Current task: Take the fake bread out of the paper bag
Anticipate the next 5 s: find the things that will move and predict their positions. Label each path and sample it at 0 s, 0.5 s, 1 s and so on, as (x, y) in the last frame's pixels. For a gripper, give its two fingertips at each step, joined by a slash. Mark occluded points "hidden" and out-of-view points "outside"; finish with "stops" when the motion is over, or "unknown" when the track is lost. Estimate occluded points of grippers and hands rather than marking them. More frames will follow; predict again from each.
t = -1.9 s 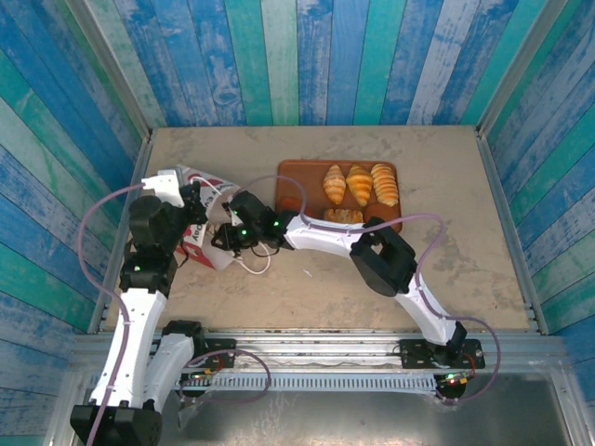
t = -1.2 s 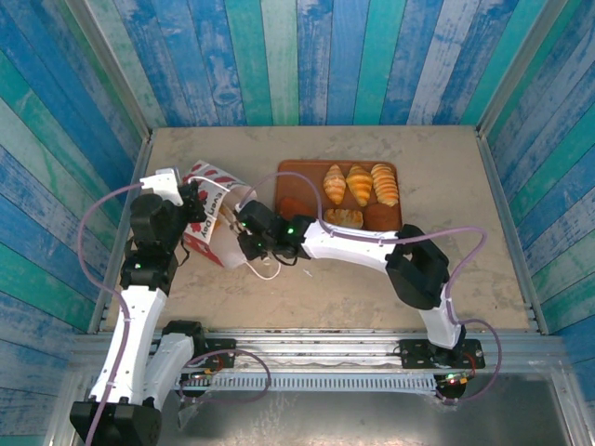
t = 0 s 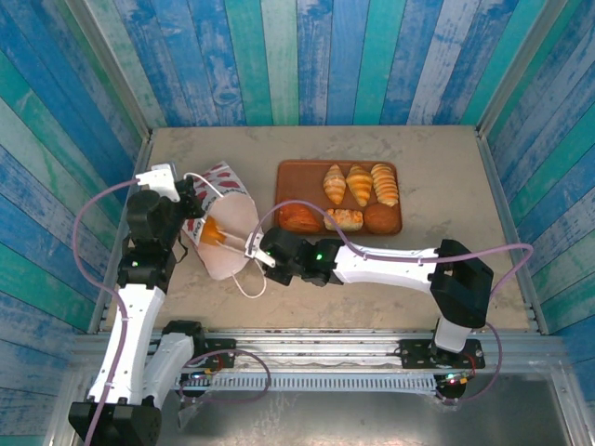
red and white paper bag: (217, 218) (213, 216) (209, 214) (205, 213) stops
oval orange bread loaf with floured top: (206, 229) (208, 224) (209, 219) (209, 217) (206, 216) (208, 212) (211, 217) (208, 229) stops
metal tongs with white tips: (237, 245) (238, 239) (240, 233) (238, 231) (229, 233) (232, 232) (243, 234) (235, 237) stops
robot's right gripper: (265, 263)/(269, 253) (270, 272)/(275, 259) (248, 249)/(261, 238) (242, 245)/(256, 238) (240, 249)/(249, 243) (246, 236)/(251, 226) (256, 250)/(259, 237) (253, 258)/(262, 242) (239, 254)/(252, 240) (239, 259)/(252, 246) (239, 257)/(251, 245)

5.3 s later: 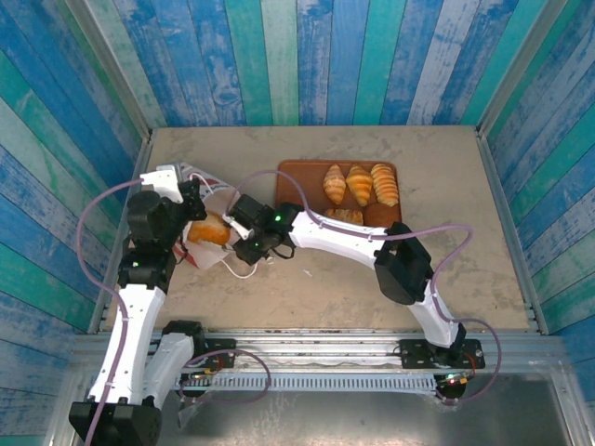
oval orange bread loaf with floured top: (208, 230) (211, 229) (213, 229) (235, 225) (258, 222) (276, 209) (291, 189) (302, 176) stops
metal tongs with white tips: (235, 238) (239, 238) (243, 238) (268, 239) (293, 241) (308, 229) (317, 208) (323, 192) stops
robot's right gripper: (240, 256)/(252, 244) (246, 257)/(258, 246) (248, 256)/(260, 246) (265, 259)/(277, 247) (298, 265)/(308, 251) (330, 240)/(343, 228) (328, 221)/(342, 214) (323, 206)/(337, 200) stops

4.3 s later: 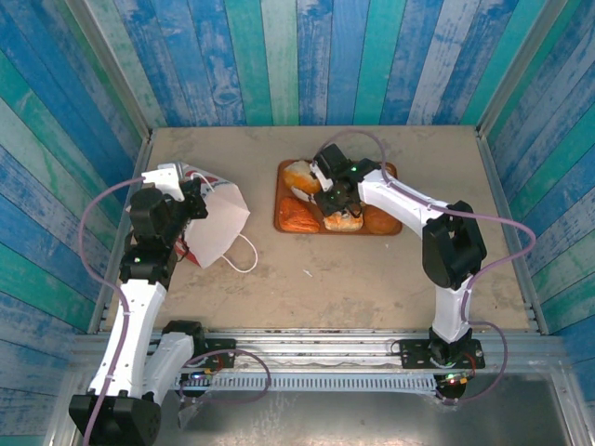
metal tongs with white tips: (322, 193) (321, 193) (321, 193) (321, 192) (321, 192) (321, 188) (351, 180) (399, 175) (437, 187) (433, 200) (432, 203)
robot's right gripper: (322, 208)/(337, 199) (323, 207)/(338, 198) (321, 204)/(335, 194) (322, 205)/(336, 195) (324, 205)/(336, 195) (322, 203)/(336, 192) (332, 196)/(347, 186) (398, 186)/(418, 182) (426, 197)/(445, 199) (422, 209)/(442, 212) (423, 212)/(442, 215)

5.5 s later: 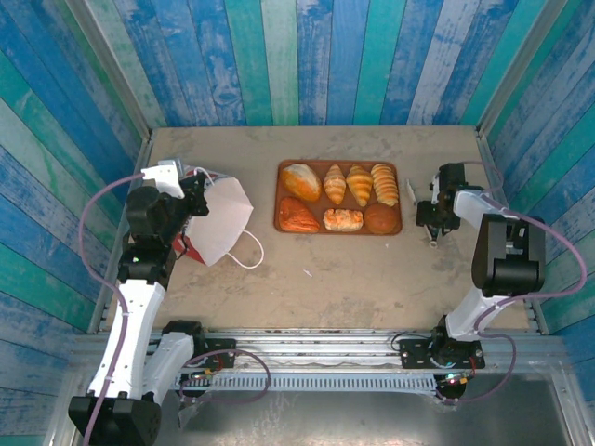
red and white paper bag: (205, 214) (205, 214) (205, 214) (205, 213) (205, 213) (205, 213) (207, 207) (220, 187) (222, 169) stops
robot's left gripper: (203, 174)/(203, 174) (203, 175)/(203, 175) (201, 172)/(201, 172) (199, 166)/(199, 166) (199, 168)/(199, 168) (199, 168)/(199, 167) (199, 163)/(199, 163) (196, 123)/(196, 123) (194, 97)/(194, 97) (193, 101)/(203, 99) (167, 97)/(201, 93)
robot's right gripper: (420, 220)/(441, 222) (419, 222)/(444, 224) (423, 191)/(450, 195) (352, 210)/(369, 208) (282, 235)/(299, 229) (258, 252)/(268, 250) (263, 236)/(263, 236) (260, 179)/(260, 179) (266, 158)/(266, 158) (261, 152)/(268, 152) (275, 139)/(298, 129)

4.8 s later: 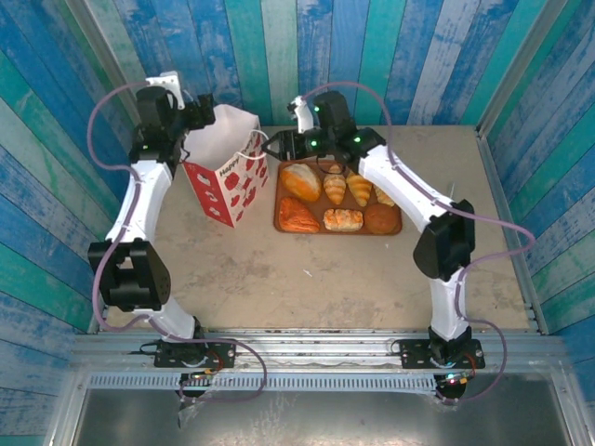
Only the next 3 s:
robot's left gripper: (178, 102)/(210, 97) (142, 105)/(181, 100) (159, 198)/(192, 188) (164, 223)/(193, 210) (167, 218)/(196, 207) (177, 207)/(207, 201) (181, 203)/(211, 197)
robot's right gripper: (263, 148)/(280, 145) (322, 144)/(357, 128) (415, 192)/(454, 193) (407, 216)/(441, 215) (399, 202)/(433, 198) (405, 200)/(439, 199) (408, 200)/(441, 200)

